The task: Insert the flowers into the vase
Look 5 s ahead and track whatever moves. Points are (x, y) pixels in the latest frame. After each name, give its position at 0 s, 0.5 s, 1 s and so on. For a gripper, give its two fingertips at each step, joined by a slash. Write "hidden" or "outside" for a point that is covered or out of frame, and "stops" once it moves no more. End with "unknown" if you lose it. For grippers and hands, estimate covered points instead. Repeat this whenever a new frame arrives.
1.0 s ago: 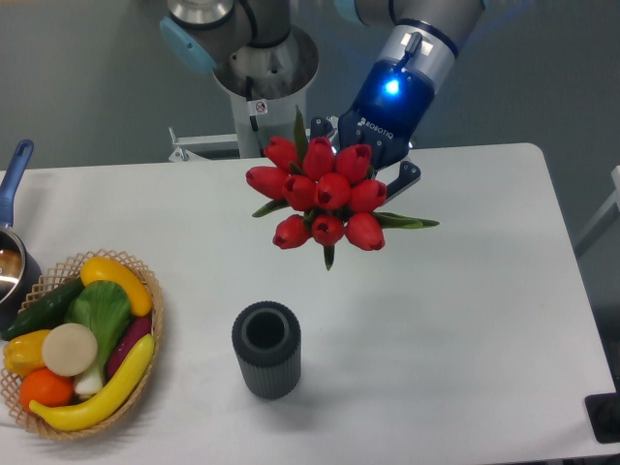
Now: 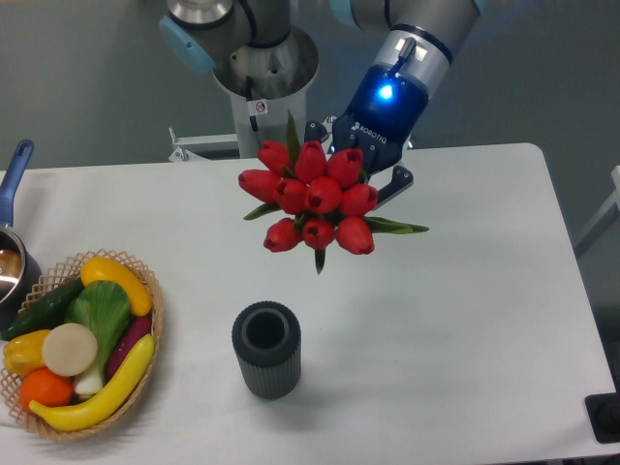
red tulip bouquet: (318, 201) (295, 198) (273, 196) (250, 194) (246, 218) (242, 242) (254, 267) (266, 291) (269, 307) (267, 314) (269, 316)
gripper: (333, 229)/(309, 215) (309, 248)/(287, 233) (294, 229)/(273, 210) (250, 254)/(233, 234) (235, 272)/(220, 251) (234, 289)/(219, 267) (245, 308)/(230, 286) (261, 331)/(246, 310) (262, 339)/(247, 318) (263, 343)/(246, 319) (284, 354)/(247, 301)

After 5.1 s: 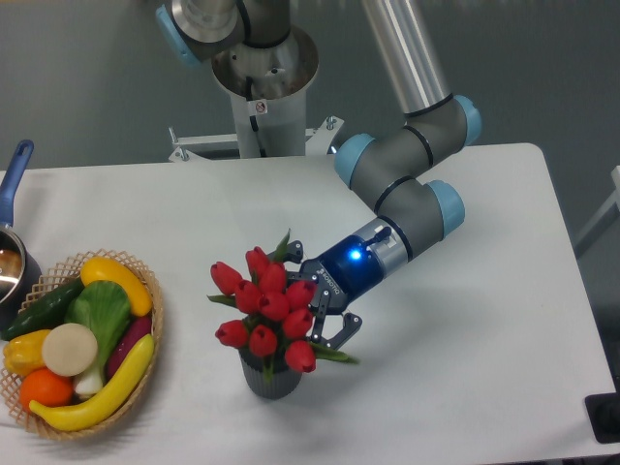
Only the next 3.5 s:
red tulip bouquet: (269, 316) (261, 311) (254, 308) (254, 304) (255, 299) stops
gripper: (285, 354)/(247, 300) (287, 358)/(249, 307) (293, 347)/(254, 299) (306, 340)/(267, 296) (333, 329)/(293, 289) (390, 283)/(344, 253) (456, 207)/(401, 189) (474, 166)/(432, 135)

